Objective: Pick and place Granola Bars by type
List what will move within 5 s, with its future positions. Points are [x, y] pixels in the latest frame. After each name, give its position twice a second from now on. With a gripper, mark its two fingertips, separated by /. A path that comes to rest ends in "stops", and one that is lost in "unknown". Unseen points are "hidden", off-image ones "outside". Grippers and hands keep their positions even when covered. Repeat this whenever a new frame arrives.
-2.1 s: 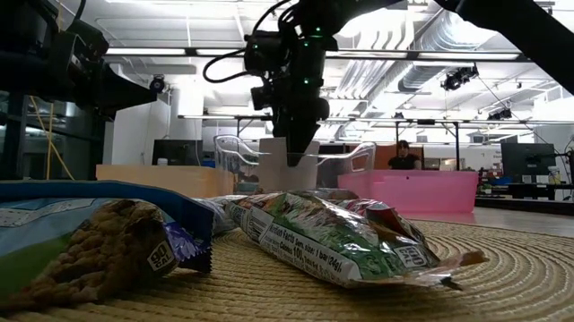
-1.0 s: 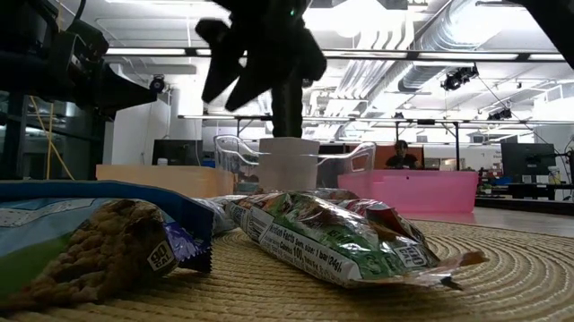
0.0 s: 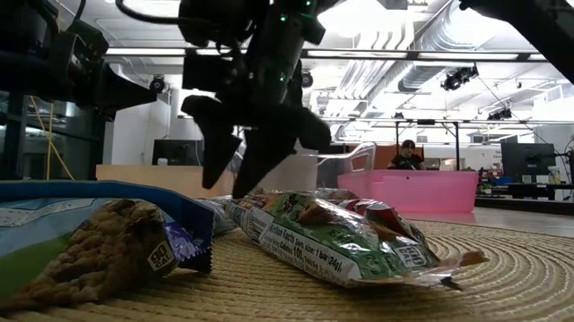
green and silver granola bar: [240, 206] [240, 206] [237, 205] [208, 172] [185, 146] hidden hidden hidden hidden [384, 3] [390, 83]
robot's right gripper: [234, 201]/[208, 188] [232, 216]/[209, 204] [227, 213]/[218, 208] [208, 193]/[205, 190] [159, 114]/[159, 116] outside outside outside outside outside [383, 99]/[387, 97]

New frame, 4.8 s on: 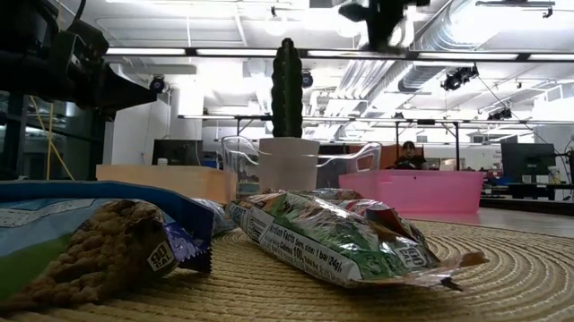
green and silver granola bar: [384, 51] [398, 131] [407, 155] [407, 167] hidden hidden hidden hidden hidden hidden hidden
robot's right gripper: [373, 51]/[378, 50] [387, 142]/[392, 141] [395, 160]/[400, 160] [395, 162]/[401, 162] [384, 159]/[397, 162] [351, 85]/[360, 94] outside outside outside outside [282, 37]/[312, 64]

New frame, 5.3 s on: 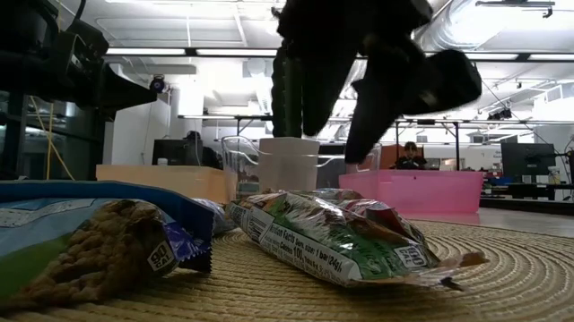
red and light blue granola bar: [370, 224] [370, 224] [370, 224] [370, 224] [358, 227] [342, 226] [271, 155] hidden hidden hidden hidden
green granola bar: [334, 240] [334, 240] [334, 240] [334, 240] [301, 249] [260, 254] [250, 253] stops
blue and purple granola bar: [94, 241] [94, 241] [94, 241] [94, 241] [58, 239] [29, 241] [23, 241] stops
light blue granola bar: [190, 218] [190, 218] [190, 218] [190, 218] [151, 220] [113, 223] [103, 224] stops
round woven placemat: [291, 267] [291, 267] [291, 267] [291, 267] [285, 267] [278, 267] stops
robot's right gripper: [310, 134]/[344, 155] [320, 174]/[364, 198] [305, 184]/[359, 210] [302, 205]/[358, 229] [295, 237]/[344, 255] [298, 241]/[325, 252] [243, 162]/[260, 175] outside outside outside outside

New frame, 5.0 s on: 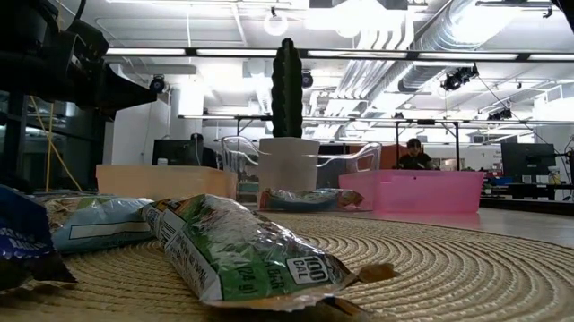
red and light blue granola bar: hidden hidden [293, 39] [313, 117] [335, 170] [325, 177] [320, 197] stops
robot's right gripper: outside outside [286, 40]/[289, 41] [309, 133]/[310, 134] [333, 176]/[332, 175] [322, 174]/[320, 173] [318, 168]/[315, 167] [248, 51]/[253, 74] outside outside outside

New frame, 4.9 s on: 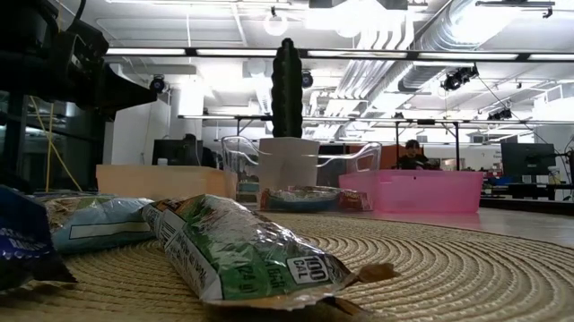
green granola bar: [249, 253] [249, 253] [249, 253] [249, 253] [249, 253] [244, 254] [237, 250] [180, 84] hidden hidden hidden
blue and purple granola bar: [22, 241] [22, 241] [22, 241] [22, 241] [22, 241] [14, 246] [4, 274] [6, 263] stops
light blue granola bar: [102, 224] [102, 224] [102, 224] [102, 224] [102, 224] [88, 224] [70, 227] stops
robot's right gripper: outside outside/[200, 87] [161, 43]/[256, 121] [148, 115]/[231, 168] [140, 192]/[235, 232] [153, 231]/[227, 257] [164, 231]/[199, 244] [153, 88]/[174, 105] outside outside outside

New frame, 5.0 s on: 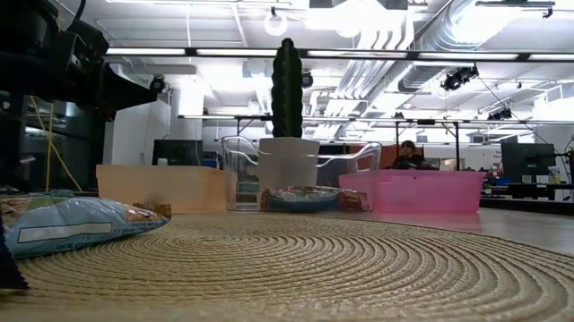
green granola bar: hidden [394, 26] [397, 130] [400, 148] [402, 166] hidden hidden hidden hidden hidden hidden
robot's left gripper: [155, 98]/[155, 98] [155, 99]/[155, 98] [155, 98]/[155, 98] [155, 98]/[155, 98] [155, 98]/[155, 98] [155, 98]/[155, 98] [155, 98]/[155, 98] [155, 98]/[155, 98] [157, 60]/[157, 60] [140, 3]/[140, 3] outside
robot's right gripper: outside [381, 17]/[387, 15] [384, 121]/[389, 119] [389, 158]/[394, 159] [385, 158]/[393, 160] [377, 129]/[390, 135] [386, 54]/[394, 65] [390, 31]/[393, 44] [391, 54]/[392, 57] [400, 85]/[400, 85] [424, 94]/[424, 94]

